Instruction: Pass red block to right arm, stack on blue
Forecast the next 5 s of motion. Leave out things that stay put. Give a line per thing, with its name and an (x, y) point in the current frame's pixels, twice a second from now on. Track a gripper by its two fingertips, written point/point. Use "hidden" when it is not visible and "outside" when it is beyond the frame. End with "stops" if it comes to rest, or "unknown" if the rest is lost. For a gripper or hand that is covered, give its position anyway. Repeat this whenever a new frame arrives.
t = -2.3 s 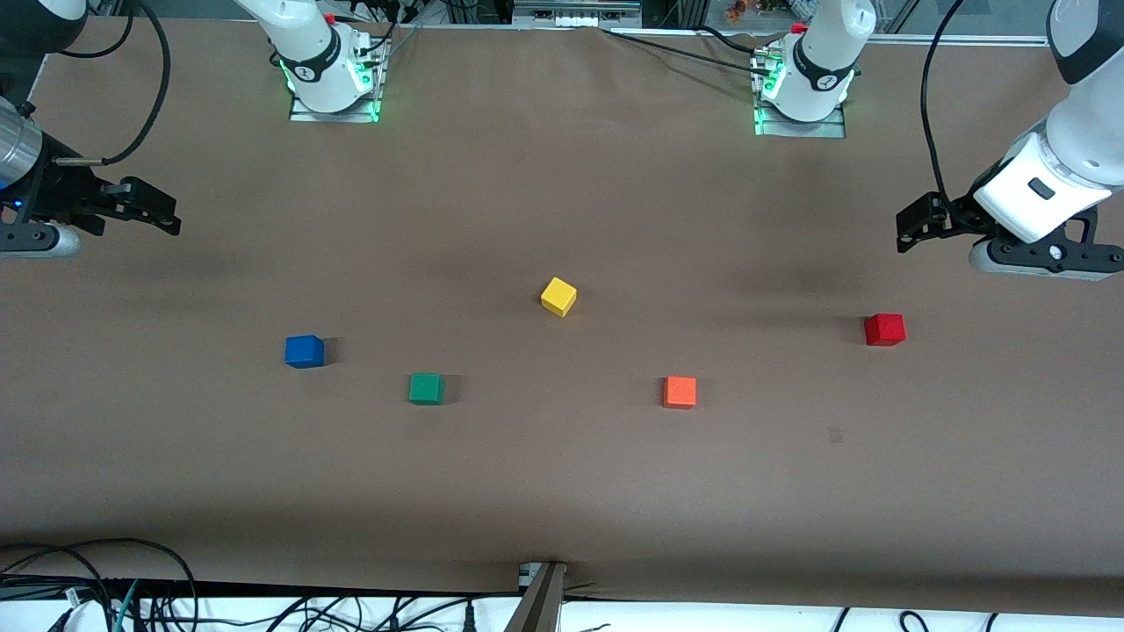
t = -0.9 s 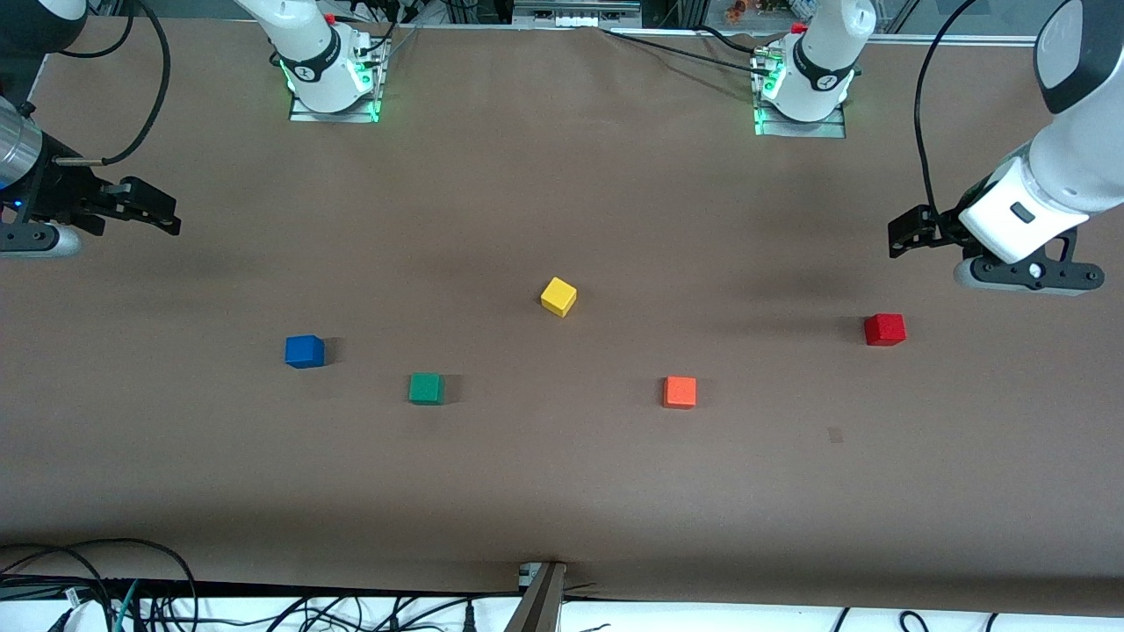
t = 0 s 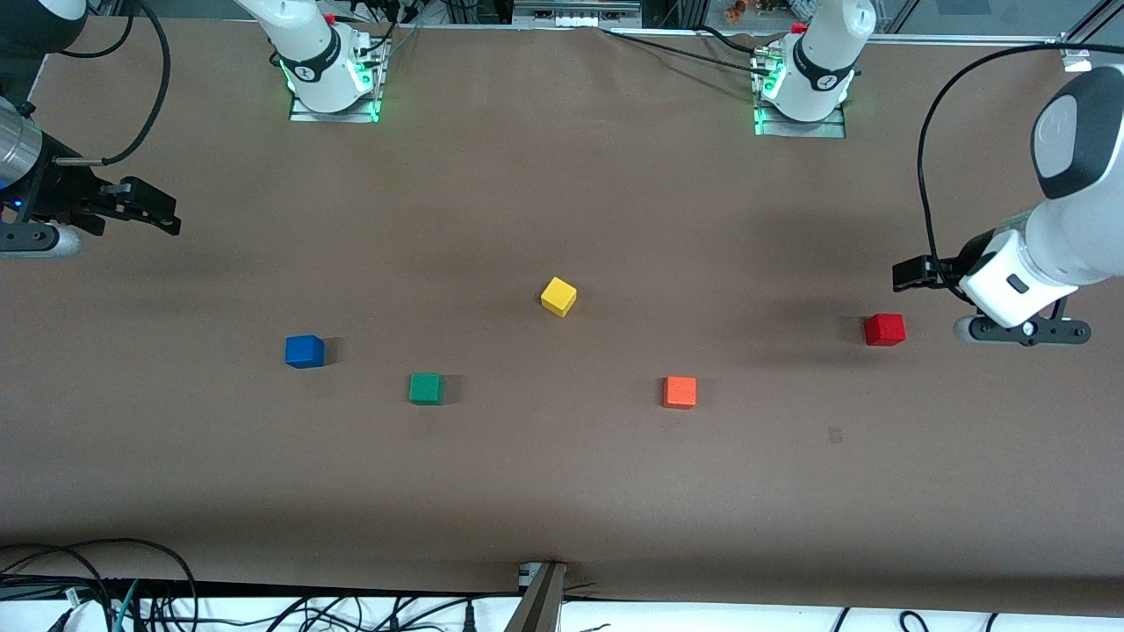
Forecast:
red block: (883, 328) (883, 328) (883, 328) (883, 328) (883, 328) (885, 332) (867, 337) (809, 336) (717, 320) (626, 293) (562, 271)
robot's left gripper: (896, 283)/(959, 286) (902, 336)/(960, 336) (875, 334)/(926, 337) (862, 331)/(909, 336) (857, 329)/(901, 334) (865, 329)/(891, 332) (866, 334)/(894, 342) (797, 320)/(816, 343) (706, 299)/(712, 327) (613, 276)/(612, 311) (552, 253)/(546, 290)
robot's right gripper: (105, 229)/(175, 229) (105, 229)/(174, 229) (105, 229)/(174, 229) (105, 229)/(174, 228) (105, 228)/(175, 227) (106, 227)/(175, 227) (106, 226)/(175, 226) (106, 226)/(175, 226) (105, 226)/(174, 226) (104, 227)/(174, 227) (139, 245)/(203, 244)

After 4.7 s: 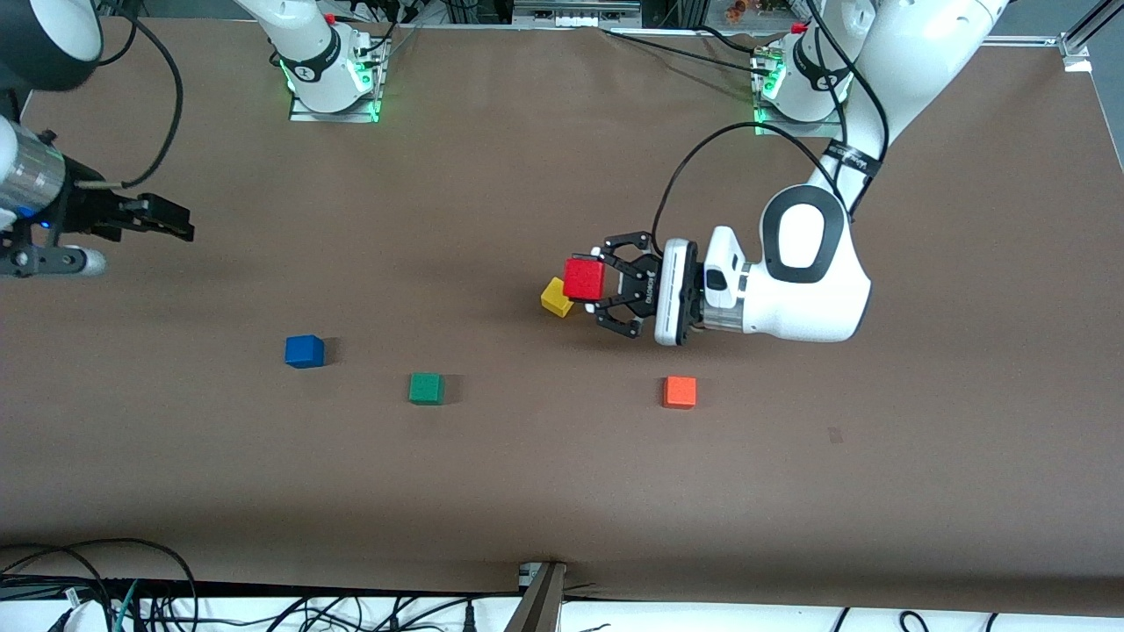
red block: (583, 279) (538, 268) (514, 267) stops
robot's left gripper: (573, 258)/(570, 295) (520, 252)/(515, 288) (504, 253)/(500, 289) stops
robot's right gripper: (123, 236)/(189, 235) (142, 245)/(206, 242) (186, 237)/(240, 232) (252, 236)/(290, 227) (291, 256)/(299, 248) (357, 279)/(349, 274) (429, 286)/(422, 281) (466, 290)/(460, 288) (485, 293)/(480, 291) (509, 292)/(508, 291) (521, 291)/(522, 290)

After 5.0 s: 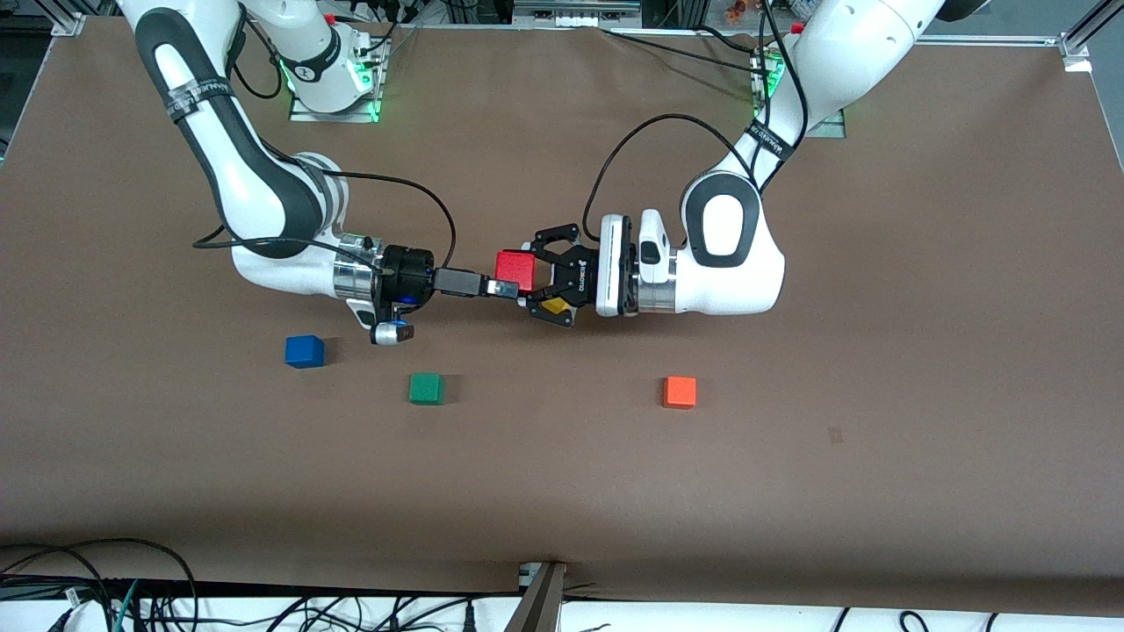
red block: (515, 270) (515, 270) (515, 270) (494, 280) (437, 294) (372, 301) (319, 297) (298, 305) (287, 318) (286, 329) (286, 340)
robot's left gripper: (503, 256)/(500, 292) (503, 256)/(500, 293) (511, 244)/(507, 306) (545, 266)/(540, 326) (604, 284)/(601, 341) (647, 280)/(653, 335) (704, 259)/(723, 316) (763, 267)/(801, 320) (857, 245)/(918, 284) (941, 239)/(1014, 256) (950, 228)/(1023, 242)
robot's right gripper: (520, 291)/(521, 290) (524, 292)/(525, 291) (524, 291)/(525, 290) (505, 301)/(507, 300) (442, 318)/(451, 313) (364, 323)/(383, 319) (308, 315)/(334, 313) (283, 322)/(309, 323) (272, 333)/(299, 333) (275, 351)/(302, 350) (274, 359)/(302, 358)

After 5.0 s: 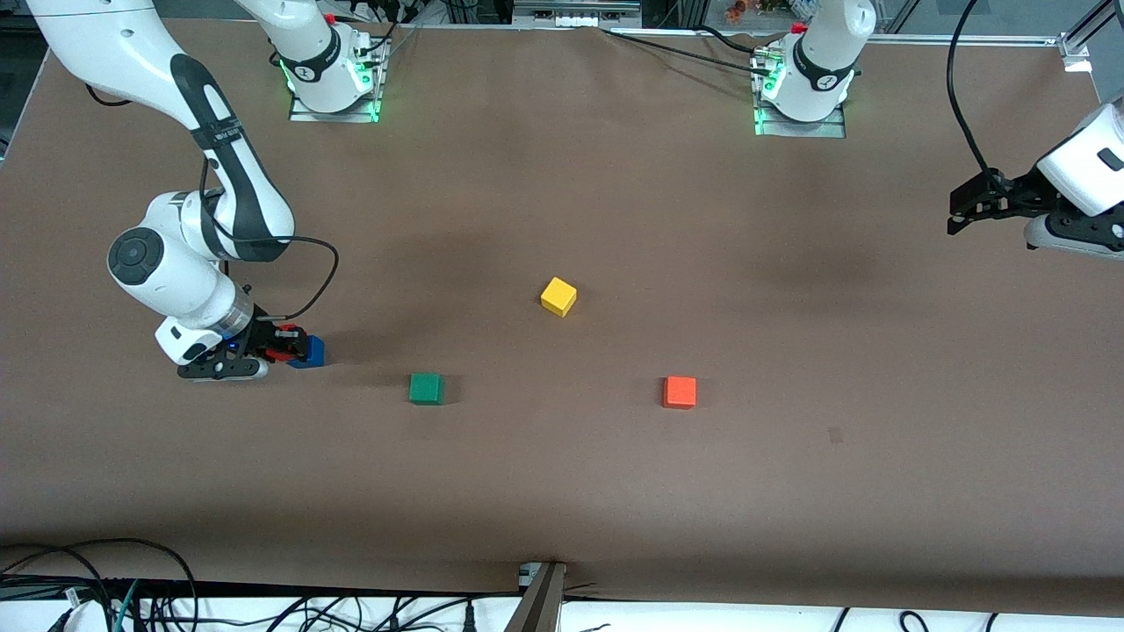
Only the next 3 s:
robot's right gripper: (274, 359)/(302, 358) (277, 362)/(305, 360) (277, 362)/(304, 360) (277, 362)/(305, 360) (260, 367)/(308, 364) (223, 377)/(276, 374) (182, 326)/(241, 327)

